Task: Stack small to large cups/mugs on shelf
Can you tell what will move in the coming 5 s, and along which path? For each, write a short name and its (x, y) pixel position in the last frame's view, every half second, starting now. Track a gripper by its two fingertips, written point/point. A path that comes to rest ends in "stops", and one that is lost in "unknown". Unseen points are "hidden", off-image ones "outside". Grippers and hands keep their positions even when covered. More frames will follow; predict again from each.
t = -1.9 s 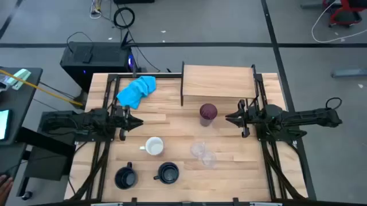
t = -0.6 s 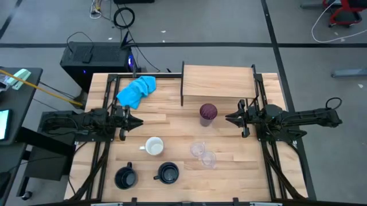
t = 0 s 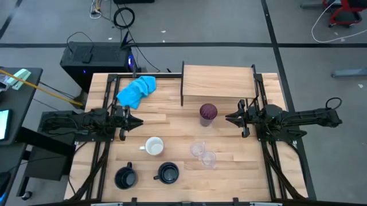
robot's left gripper: (143, 122)/(143, 124) (143, 122)/(143, 124) (143, 122)/(143, 124) (143, 122)/(143, 124) (143, 121)/(143, 123) (138, 114)/(138, 117) (130, 103)/(130, 105) (122, 99)/(123, 101) (120, 98)/(121, 99) stops
robot's right gripper: (225, 118)/(225, 116) (225, 118)/(225, 116) (225, 118)/(225, 116) (225, 118)/(225, 116) (228, 114)/(228, 112) (231, 109)/(230, 107) (222, 115)/(222, 113) (225, 118)/(227, 113) (224, 125)/(228, 116) (219, 126)/(223, 117) (220, 131)/(225, 122)

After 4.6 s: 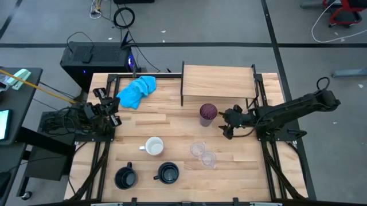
purple translucent cup: (208, 114) (208, 114) (208, 114) (208, 114) (208, 114) (207, 114) (206, 114) (205, 113) (204, 112) (204, 112) (203, 106)
robot's right gripper: (219, 127)/(223, 117) (220, 131)/(224, 122) (217, 128)/(223, 118) (215, 125)/(222, 114) (211, 127)/(217, 116) (208, 127)/(214, 115) (205, 124)/(211, 113) (201, 122)/(206, 110) (200, 121)/(205, 110) (199, 120)/(204, 109) (195, 119)/(199, 106)

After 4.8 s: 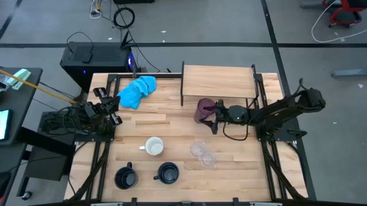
purple translucent cup: (204, 110) (201, 100) (198, 90) (196, 81) (195, 81) (193, 80) stops
robot's right gripper: (199, 119)/(203, 107) (191, 112)/(195, 99) (192, 96)/(196, 83) (192, 91)/(195, 79) (189, 90)/(193, 78) (189, 90)/(193, 78) (190, 89)/(194, 76) (191, 88)/(195, 75) (194, 92)/(197, 79) (200, 96)/(201, 83) (197, 97)/(198, 83)

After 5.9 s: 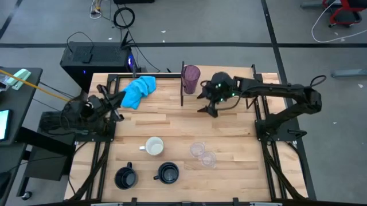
white and terracotta mug: (154, 146) (154, 146) (154, 146) (154, 146) (154, 146) (156, 143) (158, 140) stops
robot's left gripper: (126, 92)/(126, 92) (145, 102)/(145, 103) (145, 127)/(145, 131) (138, 146)/(139, 152) (138, 147)/(140, 154) (143, 132)/(144, 138) (154, 121)/(155, 126) (164, 117)/(165, 121) (155, 123)/(157, 126) (148, 130)/(154, 136) (152, 131)/(156, 137)
robot's right gripper: (197, 113)/(197, 100) (196, 128)/(195, 115) (196, 128)/(195, 116) (196, 127)/(196, 116) (196, 127)/(195, 116) (196, 127)/(195, 116) (196, 127)/(195, 116) (196, 127)/(195, 117) (199, 122)/(198, 112) (199, 116)/(198, 107) (197, 116)/(197, 106)

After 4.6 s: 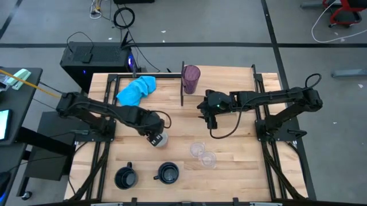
white and terracotta mug: (159, 138) (161, 139) (163, 139) (165, 140) (165, 139) (166, 139) (167, 138) (171, 134) (181, 128) (185, 126) (186, 126)
robot's left gripper: (148, 131)/(154, 137) (153, 131)/(156, 136) (165, 129)/(165, 134) (169, 131)/(167, 135) (164, 126)/(163, 132) (161, 125)/(161, 131) (163, 130)/(164, 133) (171, 127)/(171, 128) (180, 121)/(181, 122) (184, 120)/(185, 121) (184, 116)/(185, 121)
robot's right gripper: (198, 116)/(198, 106) (197, 116)/(197, 106) (197, 116)/(197, 106) (197, 117)/(197, 107) (192, 122)/(191, 112) (192, 124)/(192, 115) (195, 127)/(194, 118) (202, 127)/(201, 119) (205, 125)/(205, 116) (214, 121)/(214, 113) (213, 122)/(213, 113)

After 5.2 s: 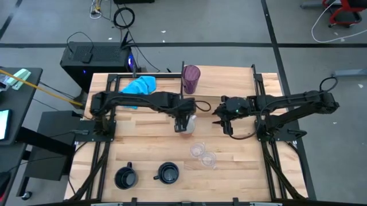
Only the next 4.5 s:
white and terracotta mug: (186, 126) (186, 126) (186, 126) (186, 126) (185, 127) (189, 126) (194, 122) (201, 117) (208, 103) (213, 87)
robot's left gripper: (184, 113)/(185, 120) (175, 115)/(176, 121) (166, 110)/(167, 116) (159, 109)/(160, 114) stops
robot's right gripper: (212, 123)/(212, 114) (204, 123)/(204, 115) (194, 129)/(192, 121) (187, 135)/(185, 127) (186, 138)/(185, 130) (189, 135)/(188, 130) (195, 129)/(195, 128) (204, 124)/(204, 123) (211, 111)/(211, 110) (214, 95)/(214, 94)

